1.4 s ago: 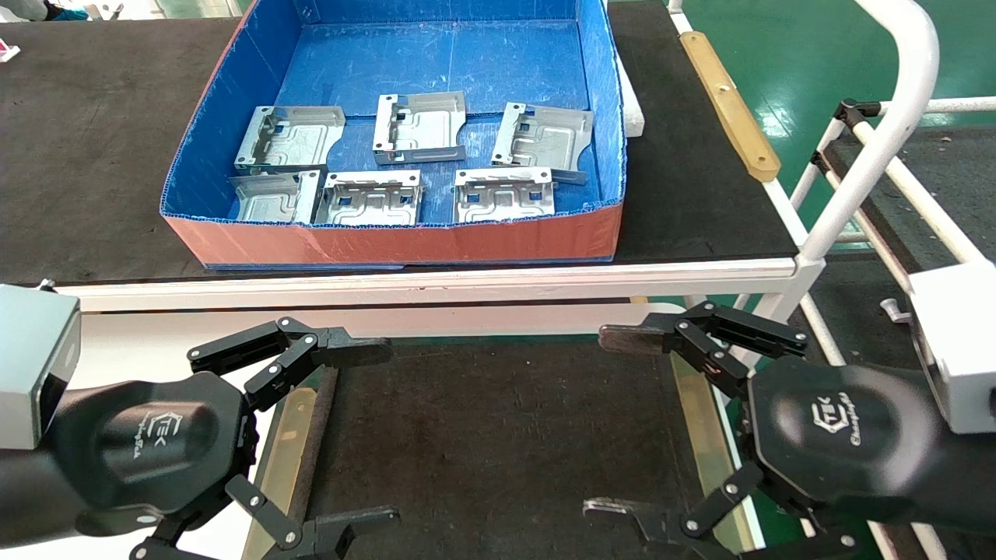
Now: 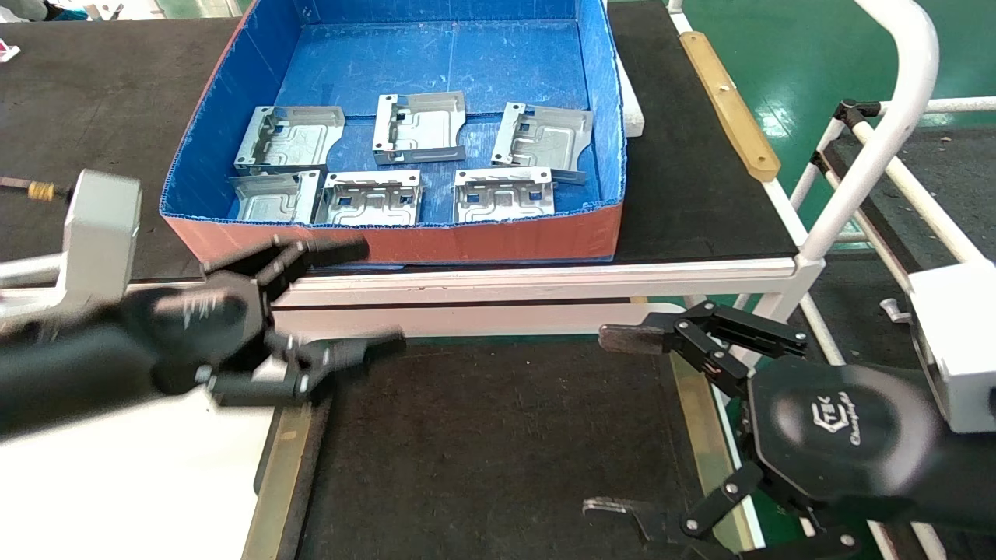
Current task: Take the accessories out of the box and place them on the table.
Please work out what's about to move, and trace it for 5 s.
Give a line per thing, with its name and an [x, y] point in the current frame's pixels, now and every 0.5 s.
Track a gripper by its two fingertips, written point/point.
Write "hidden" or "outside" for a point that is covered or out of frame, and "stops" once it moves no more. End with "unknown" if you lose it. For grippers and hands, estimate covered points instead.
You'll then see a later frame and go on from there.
stamped metal bracket: [420, 126] [420, 126] [420, 126] [420, 126] [420, 126] [421, 126] [431, 132] [442, 115] [451, 81] [456, 74] [447, 174]
robot's left gripper: [383, 300]/[354, 230] [372, 157]/[327, 118] [386, 114]/[336, 91] [397, 124]/[347, 106] [415, 131]/[366, 114] [416, 132]/[368, 115] [413, 129]/[376, 116] [406, 124]/[389, 118] [401, 93]/[392, 90] [418, 33]/[410, 28] [418, 88]/[412, 78]
robot's right gripper: [633, 482]/[636, 353] [633, 482]/[636, 353] [633, 482]/[636, 353] [633, 482]/[636, 353] [633, 482]/[636, 353] [631, 478]/[634, 355] [619, 459]/[623, 368] [609, 429]/[612, 391] [608, 413]/[609, 405] stops

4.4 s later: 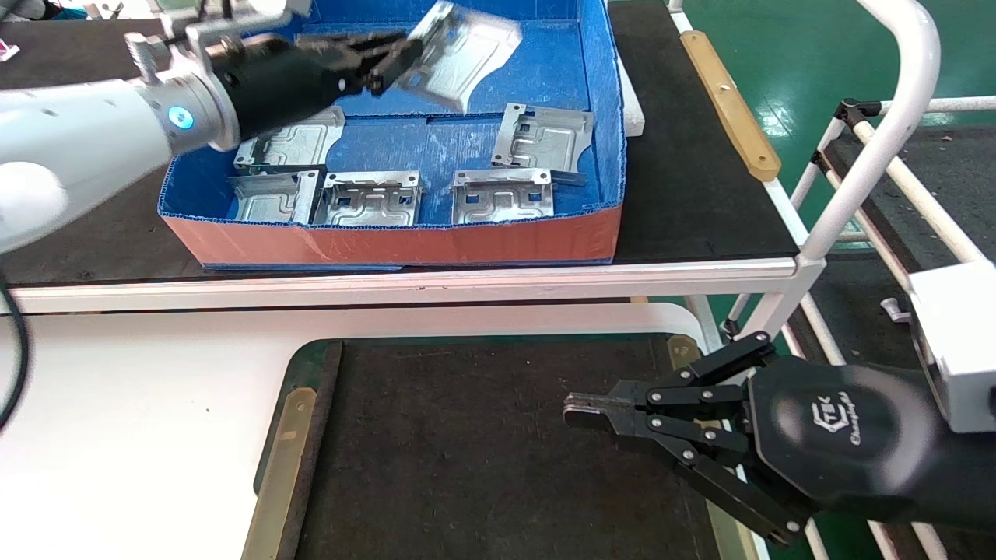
stamped metal bracket: [458, 54] [449, 154] [443, 283] [464, 471] [526, 521] [583, 493] [596, 464] [609, 436] [616, 419] stops
robot's left gripper: [410, 40]/[402, 36] [427, 64]/[420, 56] [387, 220]/[382, 208] [425, 407]/[424, 391] [506, 441]/[505, 428] [565, 430]/[564, 420] [567, 385]/[566, 377] [581, 376]/[579, 368] [586, 376]/[584, 367] [591, 380]/[590, 371] [591, 384]/[587, 366]
robot's right gripper: [608, 412]/[609, 406] [608, 412]/[609, 406] [608, 414]/[609, 405] [609, 429]/[612, 391] [619, 459]/[623, 367] [631, 478]/[634, 355] stops

